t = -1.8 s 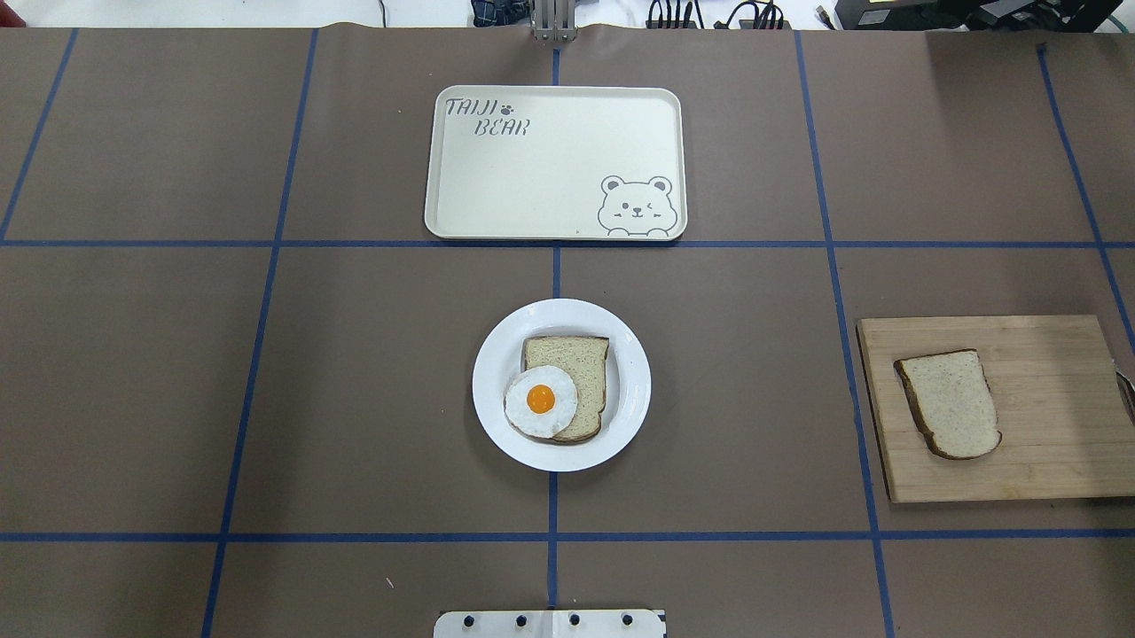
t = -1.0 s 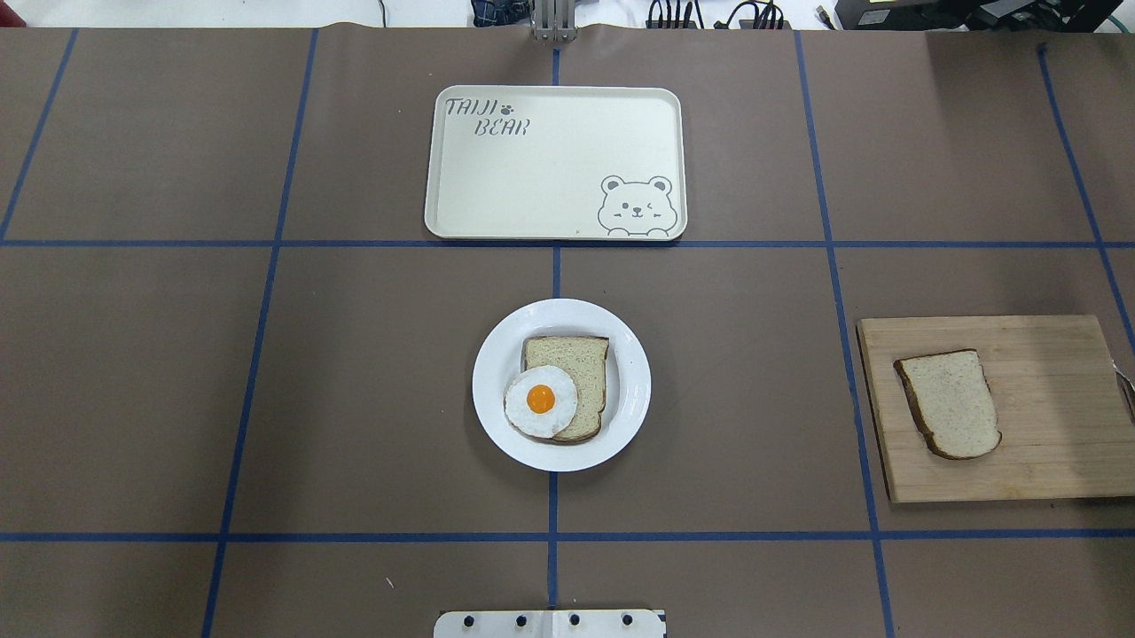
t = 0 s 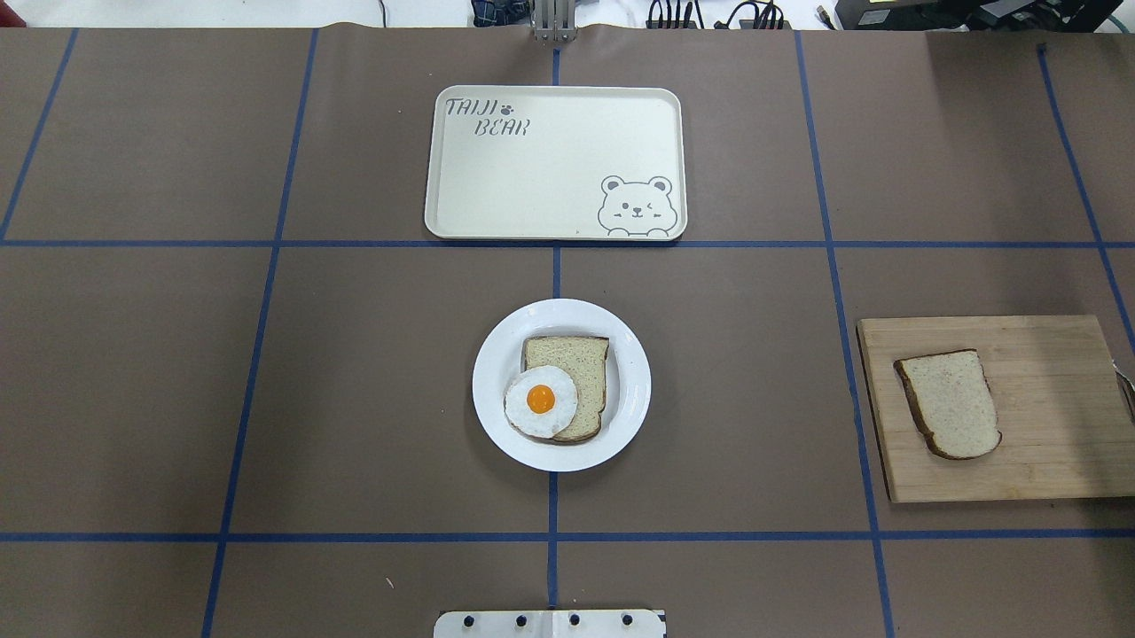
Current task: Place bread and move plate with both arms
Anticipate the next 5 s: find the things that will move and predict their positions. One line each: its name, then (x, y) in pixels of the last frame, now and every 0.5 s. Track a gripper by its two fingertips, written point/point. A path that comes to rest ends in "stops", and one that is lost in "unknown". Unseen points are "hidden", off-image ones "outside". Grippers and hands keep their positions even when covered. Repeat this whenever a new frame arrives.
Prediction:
robot's right gripper: outside (1077, 269)/(1132, 266) (993, 339)/(1047, 339) (972, 377)/(1014, 374) (966, 382)/(1000, 378) (957, 383)/(987, 379) (967, 383)/(978, 381) (974, 380)/(975, 380) (981, 373)/(981, 373) (961, 358)/(967, 358) (930, 348)/(975, 344)

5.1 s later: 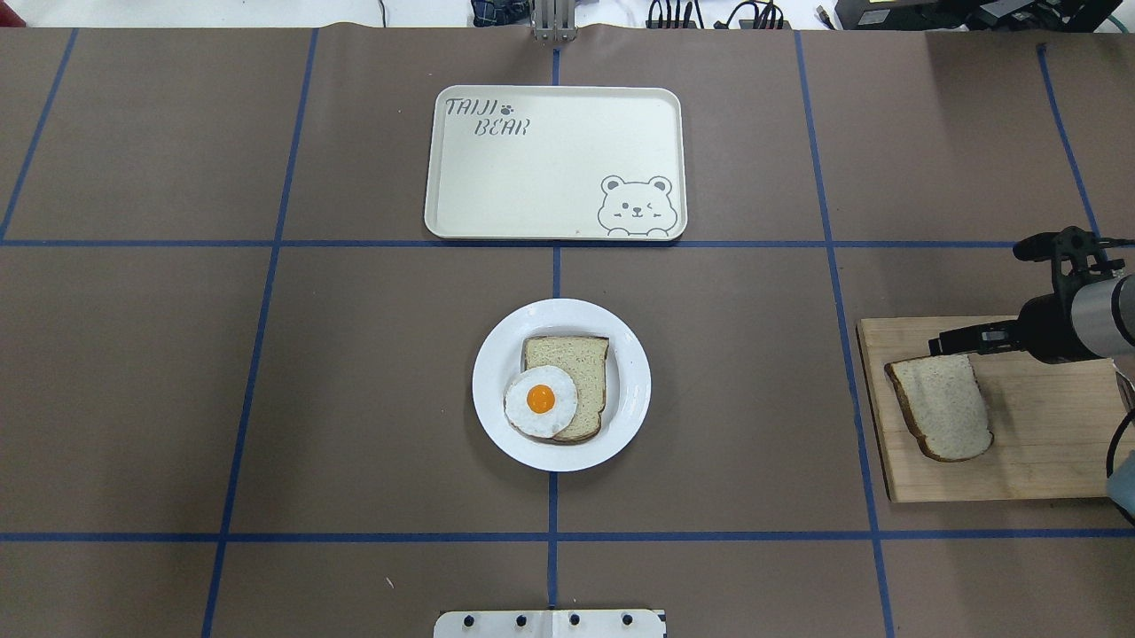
bread slice: (940, 406) (940, 406) (940, 406) (940, 406) (937, 409) (949, 406) (960, 398) (912, 347) (821, 310) (673, 345) (589, 396)
robot's right gripper: (932, 349)/(979, 345) (945, 356)/(987, 352) (941, 363)/(976, 359) (943, 367)/(975, 363) (952, 371)/(957, 370) (971, 373)/(973, 373) (1000, 358)/(1002, 358) (988, 316)/(989, 316) (862, 261)/(864, 261) (709, 296)/(711, 297) (612, 369)/(613, 369)

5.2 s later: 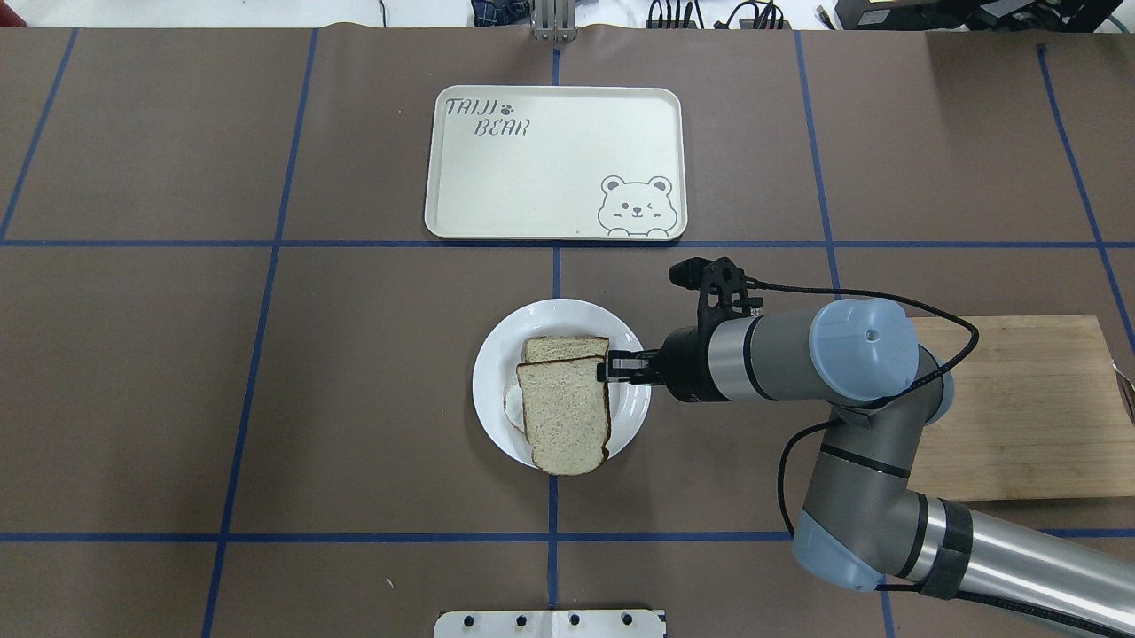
bread slice: (564, 413) (560, 400) (557, 388) stops
robot's left gripper: outside outside outside outside outside outside outside/(17, 174) (94, 242)/(132, 229) (293, 310)/(332, 295) (426, 377)/(462, 364) (461, 379)/(483, 370)
robot's right gripper: (601, 372)/(602, 372) (595, 348)/(596, 349) (596, 340)/(597, 340) (584, 336)/(613, 339) (642, 255)/(703, 267) (807, 198)/(875, 192) (1061, 231)/(1126, 214) outside outside stops

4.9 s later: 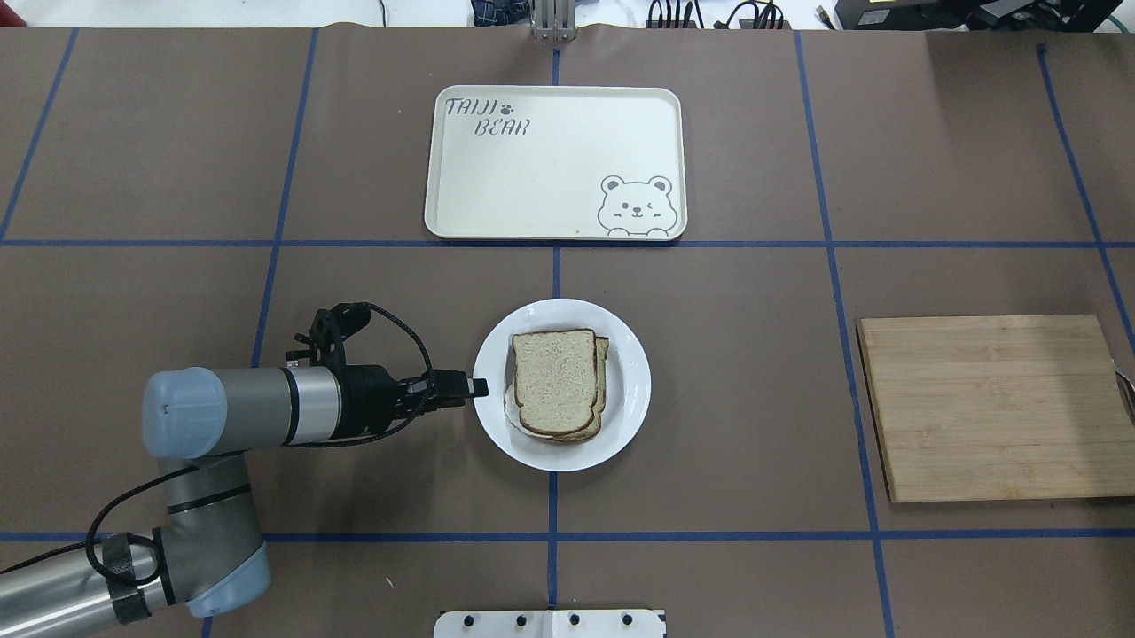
bread slice: (555, 381) (555, 381) (555, 381) (558, 382) (564, 384) (571, 386) (575, 346) (579, 302) (577, 253) (566, 195) (554, 137)
white round plate: (560, 385) (560, 385) (561, 385) (564, 385) (569, 386) (574, 386) (578, 348) (581, 307) (578, 259) (566, 201) (553, 144)
bread slice: (566, 388) (566, 388) (566, 388) (568, 389) (573, 390) (578, 392) (581, 352) (585, 309) (582, 261) (569, 204) (557, 147)
fried egg: (541, 401) (541, 401) (541, 401) (543, 401) (548, 403) (553, 404) (559, 367) (564, 327) (565, 280) (559, 223) (552, 165)
robot's left gripper: (460, 379)/(483, 370) (462, 380)/(484, 372) (475, 380)/(494, 373) (479, 383)/(497, 376) (486, 386)/(498, 382) (497, 385)/(499, 384) (502, 379)/(504, 378) (512, 342)/(514, 341) (520, 275)/(521, 272) (505, 176)/(506, 173) (514, 150)/(516, 147)

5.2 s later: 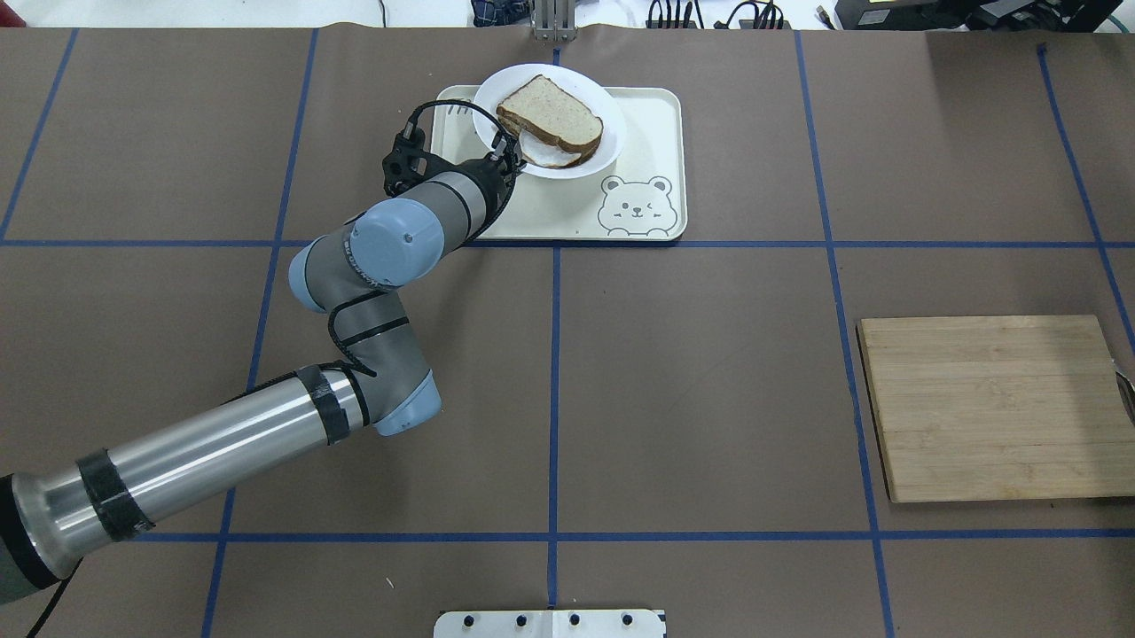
bread slice: (550, 113) (564, 128) stops
white round plate: (548, 121) (561, 135) stops
bread slice: (551, 124) (564, 137) stops
fried egg: (550, 142) (562, 154) stops
robot's left gripper: (524, 152)/(525, 149) (540, 168)/(543, 164) (525, 195)/(551, 156) (486, 233)/(536, 200) (335, 219)/(404, 228) (96, 144)/(166, 182) outside outside outside outside outside

